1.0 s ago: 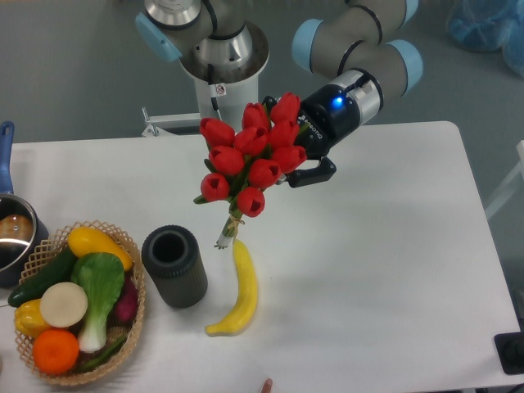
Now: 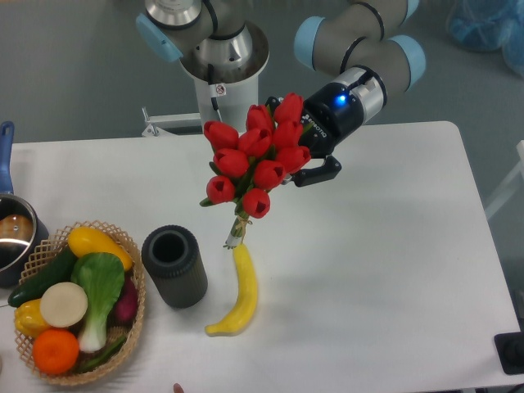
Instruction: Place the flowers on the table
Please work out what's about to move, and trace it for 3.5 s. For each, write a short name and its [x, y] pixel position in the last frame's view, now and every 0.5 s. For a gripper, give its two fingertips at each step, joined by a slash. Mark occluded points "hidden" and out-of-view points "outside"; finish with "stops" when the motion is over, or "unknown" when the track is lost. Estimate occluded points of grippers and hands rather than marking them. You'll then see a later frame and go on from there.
red tulip bouquet: [255, 160] [280, 176] [306, 192] [327, 232] [334, 246] [333, 252] [323, 293] [322, 308]
gripper: [265, 187]/[245, 165] [274, 204]/[252, 186] [329, 209]/[306, 196] [351, 244]/[332, 232] [357, 258]/[340, 246] [358, 260]/[340, 246] [351, 269]/[330, 252] [357, 275]/[322, 246]

